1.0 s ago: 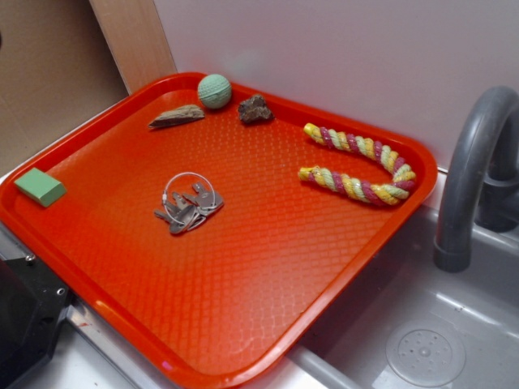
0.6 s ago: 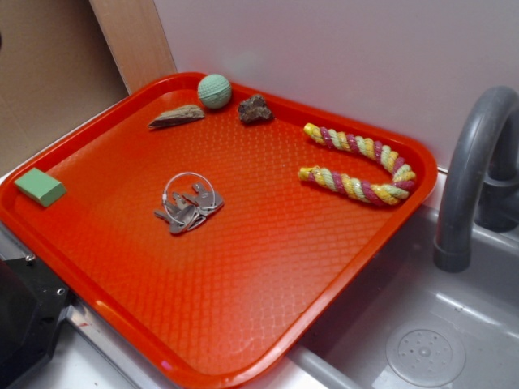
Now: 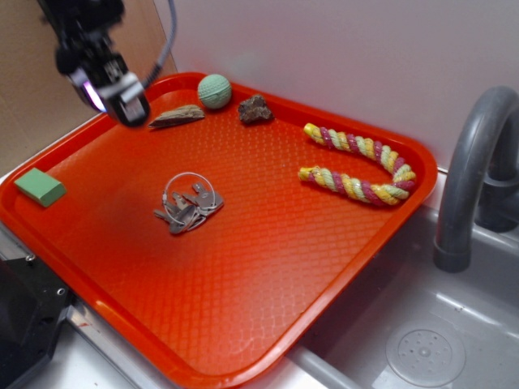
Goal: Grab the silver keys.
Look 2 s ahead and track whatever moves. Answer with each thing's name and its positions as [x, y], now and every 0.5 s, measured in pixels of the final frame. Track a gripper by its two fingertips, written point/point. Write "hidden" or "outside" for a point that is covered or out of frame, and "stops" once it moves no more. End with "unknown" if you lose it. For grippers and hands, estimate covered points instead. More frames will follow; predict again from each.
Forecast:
silver keys on a wire ring: [189, 206] [189, 206] [189, 206] [189, 207] [171, 194]
robot's right gripper: [116, 100]/[145, 110] [162, 176]/[184, 188] [183, 181]/[204, 194] [206, 186]/[218, 195] [193, 180]/[199, 185]

